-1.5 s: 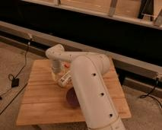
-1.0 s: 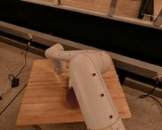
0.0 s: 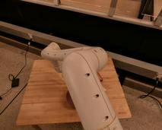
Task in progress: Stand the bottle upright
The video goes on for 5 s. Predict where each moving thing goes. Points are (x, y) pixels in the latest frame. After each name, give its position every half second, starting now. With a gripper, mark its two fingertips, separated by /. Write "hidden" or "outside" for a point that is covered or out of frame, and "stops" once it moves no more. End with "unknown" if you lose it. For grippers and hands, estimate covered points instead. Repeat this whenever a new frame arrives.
robot's right gripper: (63, 82)/(71, 73) (66, 81)/(75, 74) (69, 81)/(78, 73) (70, 81)/(79, 74) (70, 83)/(79, 76) (70, 83)/(80, 76) (70, 82)/(80, 76) (69, 81)/(79, 76) (68, 81)/(77, 75) (69, 81)/(77, 74) (73, 77)/(74, 76)

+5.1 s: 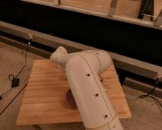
clear bottle with white label: hidden hidden hidden hidden (66, 70) (62, 66) (56, 63) (54, 63) stops
robot's right gripper: (73, 77)/(74, 76) (72, 77)/(73, 76) (69, 76)/(69, 74) (66, 73)/(66, 72) (63, 71)/(63, 70) (58, 68)/(58, 67) (53, 65)/(52, 63) stops

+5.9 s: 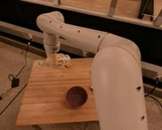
clear bottle with white label: (54, 63) (54, 63) (54, 63) (54, 63) (54, 63) (54, 63) (54, 63) (54, 63) (52, 63) stops
robot's right gripper: (52, 64)/(51, 63) (52, 64)/(51, 63) (52, 64)/(51, 63) (52, 64)/(51, 63) (52, 64)/(51, 63) (52, 64)/(51, 63) (52, 64)/(51, 63) (52, 64)/(51, 63) (52, 65)/(51, 63) (44, 65)/(43, 64) (48, 65)/(48, 64)

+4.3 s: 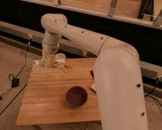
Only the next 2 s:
clear bottle with white label: (50, 63) (51, 63) (55, 65) (60, 67) (63, 70)
robot's right gripper: (47, 65)/(46, 64) (45, 64)/(44, 63) (53, 67)/(53, 66) (58, 68)/(58, 67) (61, 71)/(61, 69)

